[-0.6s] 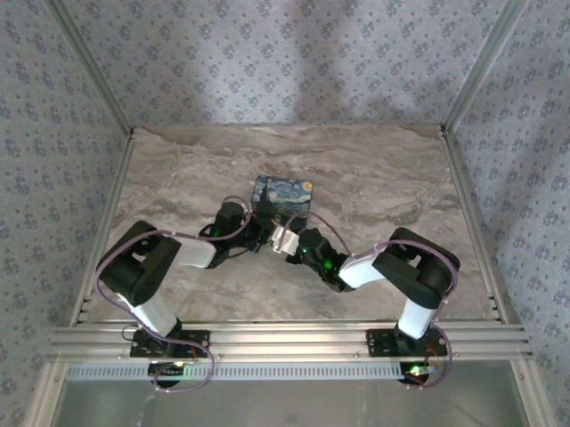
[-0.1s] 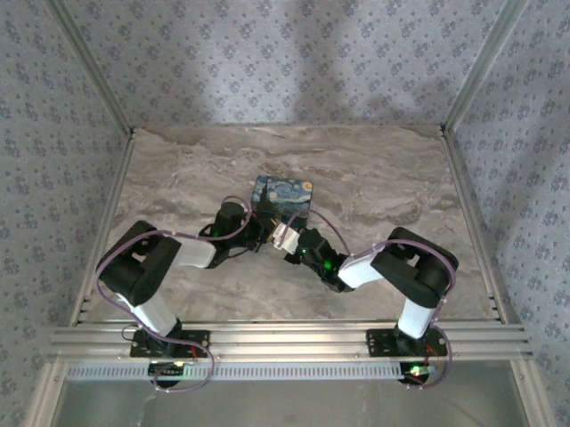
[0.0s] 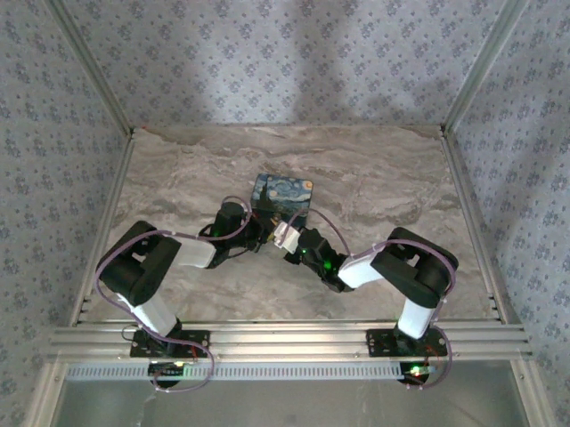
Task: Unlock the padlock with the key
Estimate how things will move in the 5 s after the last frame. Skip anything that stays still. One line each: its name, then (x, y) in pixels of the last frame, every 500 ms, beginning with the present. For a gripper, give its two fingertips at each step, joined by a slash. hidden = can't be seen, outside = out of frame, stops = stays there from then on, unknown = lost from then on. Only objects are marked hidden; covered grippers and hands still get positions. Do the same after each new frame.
robot's left gripper: (278, 227)/(278, 227) (278, 228)/(278, 227) (269, 230)/(277, 219) (244, 225)/(255, 210) (238, 208)/(251, 193) (247, 209)/(259, 197) (254, 216)/(264, 207) stops
robot's right gripper: (284, 232)/(284, 232) (284, 232)/(284, 232) (290, 235)/(290, 235) (294, 235)/(294, 235) (293, 236)/(294, 236) (294, 232)/(300, 231) (293, 215)/(301, 213) (292, 224)/(303, 221) (286, 225)/(296, 223) (283, 222)/(290, 221) (285, 223)/(287, 222)

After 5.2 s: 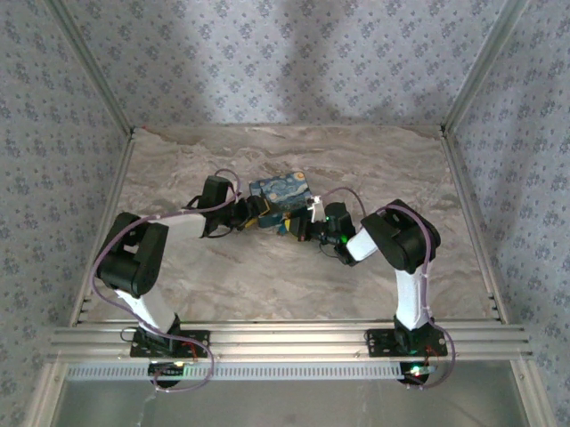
small blue padlock: (282, 228) (287, 227) (292, 224) (300, 222) (317, 241) (329, 266) (331, 274) stops
small silver key: (279, 235) (283, 234) (288, 232) (297, 229) (314, 247) (327, 273) (330, 283) stops
robot's left gripper: (257, 218)/(267, 209) (257, 222)/(268, 213) (257, 226)/(268, 216) (247, 224)/(263, 212) (212, 202)/(234, 191) (199, 201)/(223, 190) (198, 204)/(223, 193) (172, 194)/(201, 184) (140, 212)/(173, 202) (147, 220)/(178, 212) (158, 211)/(188, 207)
robot's right gripper: (287, 222)/(287, 222) (291, 223)/(291, 223) (296, 220)/(296, 220) (306, 217)/(306, 217) (321, 232)/(321, 232) (333, 265)/(333, 265) (330, 266)/(334, 267) (339, 230)/(356, 230) (383, 207)/(415, 214) (383, 208)/(413, 212) (378, 204)/(408, 205)

